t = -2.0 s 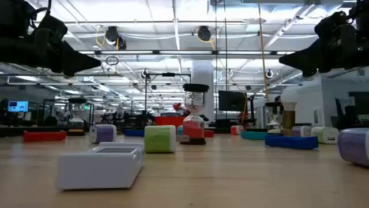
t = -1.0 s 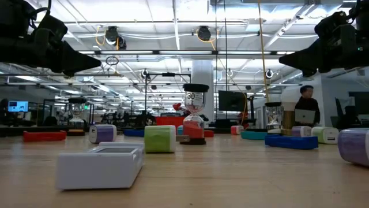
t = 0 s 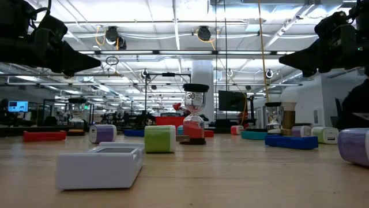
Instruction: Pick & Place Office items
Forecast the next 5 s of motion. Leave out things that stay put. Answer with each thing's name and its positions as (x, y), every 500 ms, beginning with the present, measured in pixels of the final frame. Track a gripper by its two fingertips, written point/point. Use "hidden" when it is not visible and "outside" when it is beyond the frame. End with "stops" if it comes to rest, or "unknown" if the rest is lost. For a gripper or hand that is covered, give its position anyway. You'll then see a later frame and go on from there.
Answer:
green and white USB charger: (325, 135) (325, 135) (325, 135) (325, 135) (325, 135) (325, 135) (325, 135) (325, 135) (325, 135) (326, 136) (308, 129)
robot's right gripper: (281, 76)/(281, 76) (281, 76)/(281, 76) (279, 58)/(279, 58) (283, 27)/(283, 28) (262, 54)/(262, 54) (248, 44)/(248, 44) (257, 59)/(257, 59) (297, 87)/(298, 87) (314, 107)/(329, 107) (316, 133)/(334, 131) (309, 137)/(320, 136)

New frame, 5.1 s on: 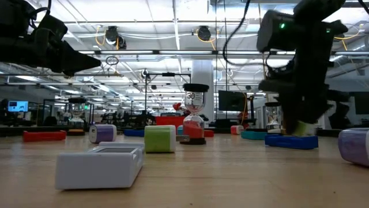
green and white USB charger: (304, 128) (250, 116) (252, 120) (238, 125) (241, 132) stops
robot's right gripper: (291, 131)/(301, 131) (240, 109)/(246, 111) (241, 114)/(245, 116) (229, 125)/(232, 126) (230, 128)/(233, 128) (230, 116)/(235, 119) (237, 84)/(241, 88) (247, 81)/(249, 82) (240, 96)/(252, 101) (236, 122)/(252, 125) (241, 135)/(251, 136)

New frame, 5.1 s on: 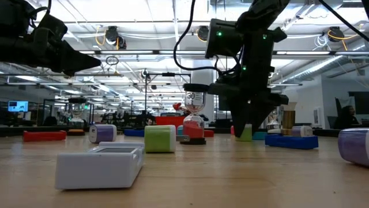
green and white USB charger: (243, 132) (305, 84) hidden hidden hidden hidden hidden hidden hidden hidden hidden
robot's right gripper: (241, 135)/(251, 135) (276, 82)/(286, 87) outside outside outside outside outside outside outside (235, 41)/(235, 42) (214, 52)/(214, 52)

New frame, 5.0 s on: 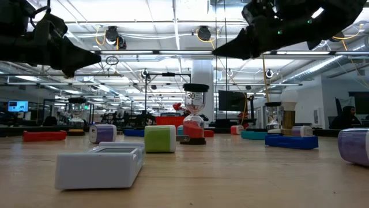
red USB flash drive: (44, 136) (44, 136) (44, 136) (44, 136) (44, 136) (39, 133) (37, 134) (38, 137) stops
robot's left gripper: (102, 59)/(102, 58) (104, 64)/(104, 61) (125, 65)/(126, 63) (82, 93)/(84, 91) (55, 113)/(63, 112) (38, 136)/(43, 138) (40, 128)/(46, 124) (32, 126)/(38, 121) (37, 133)/(45, 131) (39, 137)/(44, 136) (38, 137)/(46, 136)
robot's right gripper: (214, 52)/(214, 52) (214, 57)/(214, 57) (217, 63)/(217, 63) (217, 65)/(217, 65) (213, 61)/(213, 61) (212, 55)/(212, 55) stops

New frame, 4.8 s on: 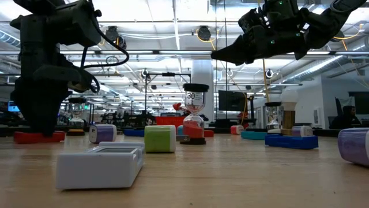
red USB flash drive: (39, 137) (39, 137) (42, 127) (17, 75) hidden hidden hidden hidden hidden hidden hidden
robot's left gripper: (38, 137)/(46, 136) (35, 142)/(43, 142) (34, 137)/(40, 136) (33, 78)/(40, 72) outside outside outside outside outside outside outside

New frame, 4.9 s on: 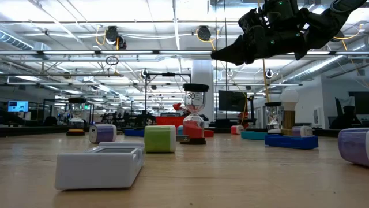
robot's left gripper: outside outside outside outside outside outside (59, 60)/(59, 60) (152, 43)/(152, 43) (156, 58)/(156, 58) (160, 68)/(160, 68) (160, 68)/(160, 68)
robot's right gripper: (212, 55)/(212, 55) (212, 55)/(212, 55) (212, 55)/(212, 55) (212, 55)/(212, 55) (212, 55)/(212, 55) (212, 55)/(212, 55) (212, 55)/(212, 55) (211, 51)/(211, 51) (254, 75)/(255, 75) (267, 92)/(280, 96) (261, 111)/(276, 112)

